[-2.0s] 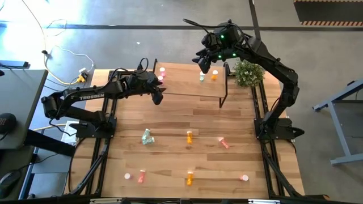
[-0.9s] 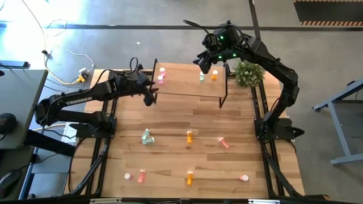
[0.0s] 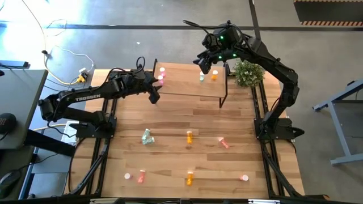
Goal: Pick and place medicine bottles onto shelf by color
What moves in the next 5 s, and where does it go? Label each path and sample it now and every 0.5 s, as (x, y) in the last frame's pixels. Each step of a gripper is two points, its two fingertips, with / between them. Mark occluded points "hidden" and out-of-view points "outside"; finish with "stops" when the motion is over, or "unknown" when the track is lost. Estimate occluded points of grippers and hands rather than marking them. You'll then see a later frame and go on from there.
robot's left gripper: (159, 81)/(162, 86) (159, 81)/(163, 87) (158, 80)/(161, 85) (156, 85)/(158, 91) (159, 92)/(160, 99) stops
robot's right gripper: (194, 62)/(197, 57) (194, 62)/(197, 57) (194, 63)/(198, 58) (195, 79)/(199, 75) (201, 101)/(207, 97) (203, 117)/(209, 112) (210, 132)/(216, 127) (190, 130)/(195, 129) (186, 131)/(191, 130) stops

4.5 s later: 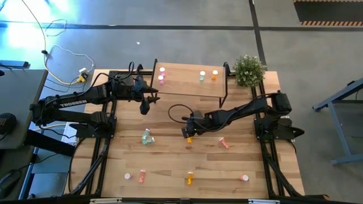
orange medicine bottle: (189, 137) (189, 137) (189, 137) (190, 138) (191, 138) (195, 129) (204, 110) (213, 91) (215, 86) stops
robot's right gripper: (187, 132)/(192, 130) (186, 132)/(192, 130) (187, 134)/(193, 132) (188, 135)/(192, 134) (189, 135)/(192, 134) (190, 126)/(193, 125) (201, 104)/(205, 103) (211, 86)/(215, 85) (216, 79)/(221, 79) (216, 80)/(220, 79) (213, 82)/(217, 81)

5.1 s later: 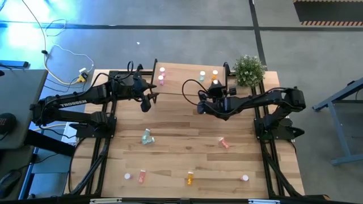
robot's left gripper: (157, 87)/(159, 93) (157, 86)/(159, 93) (157, 86)/(159, 93) (157, 86)/(159, 93) (157, 86)/(159, 93) (157, 86)/(159, 93) (157, 86)/(159, 93) (157, 86)/(159, 93) (157, 86)/(159, 93) (157, 86)/(159, 93) (157, 97)/(158, 103)
robot's right gripper: (213, 82)/(217, 81) (213, 81)/(217, 81) (212, 81)/(216, 81) (212, 81)/(216, 81) (212, 81)/(216, 81) (212, 82)/(216, 81) (210, 82)/(217, 81) (210, 82)/(217, 80) (212, 78)/(220, 77) (213, 75)/(220, 73) (204, 99)/(208, 96)

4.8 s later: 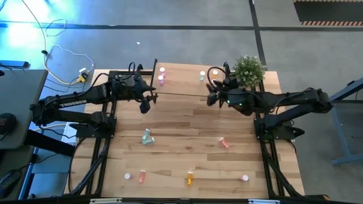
salmon medicine bottle: (244, 178) (244, 178) (244, 178) (244, 178) hidden hidden hidden hidden hidden hidden (182, 137)
robot's left gripper: (156, 90)/(158, 97) (156, 105)/(157, 111) (156, 118)/(156, 124) (156, 117)/(157, 123) (156, 115)/(157, 122) (157, 115)/(157, 121) (157, 115)/(157, 121) (157, 115)/(157, 121) (157, 115)/(157, 121) (157, 110)/(158, 116) (157, 104)/(158, 110)
robot's right gripper: (207, 84)/(213, 81) (210, 119)/(215, 116) (223, 133)/(228, 130) (233, 152)/(239, 148) (241, 172)/(247, 167) (242, 179)/(249, 174) (242, 180)/(248, 175) (243, 179)/(247, 176) (240, 182)/(243, 179) (212, 169)/(215, 167) (182, 137)/(184, 136)

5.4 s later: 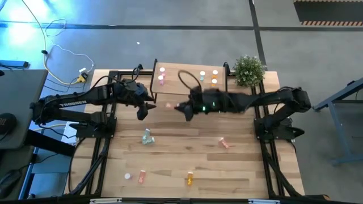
salmon medicine bottle: (172, 106) (184, 79) (188, 76) (185, 94) (183, 109) (184, 113) (183, 116) (181, 115) (182, 122) (182, 125) (182, 127)
robot's left gripper: (155, 101)/(156, 106) (152, 100)/(154, 106) (160, 94)/(161, 100) (168, 98)/(168, 105) (174, 107)/(174, 113) (180, 112)/(180, 118) (181, 114)/(180, 119) (181, 113)/(180, 118) (180, 119)/(178, 123) (178, 121)/(175, 126) (183, 128)/(181, 132)
robot's right gripper: (175, 107)/(177, 105) (188, 70)/(190, 67) (192, 83)/(193, 80) (186, 100)/(188, 97) (185, 110)/(186, 107) (186, 116)/(186, 112) (185, 117)/(184, 113) (184, 116)/(184, 113) (185, 122)/(185, 119) (185, 125)/(185, 123) (184, 128)/(184, 125)

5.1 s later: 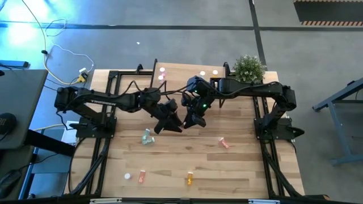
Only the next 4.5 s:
salmon medicine bottle: (181, 127) (181, 129) (181, 129) (181, 129) (182, 128) (184, 126) (183, 117) (180, 104) (178, 93) (179, 91)
robot's left gripper: (184, 128)/(182, 132) (184, 126)/(182, 130) (184, 127)/(182, 131) (184, 128)/(183, 130) (184, 129)/(182, 130) (185, 126)/(184, 128) (189, 118)/(188, 120) (182, 92)/(184, 95) (181, 91)/(184, 93) (182, 88)/(185, 90)
robot's right gripper: (185, 128)/(184, 125) (185, 129)/(185, 126) (184, 128)/(183, 126) (184, 128)/(183, 126) (183, 128)/(182, 124) (181, 118)/(180, 113) (182, 102)/(182, 98) (203, 70)/(204, 64) (208, 61)/(210, 54) (191, 77)/(192, 70)

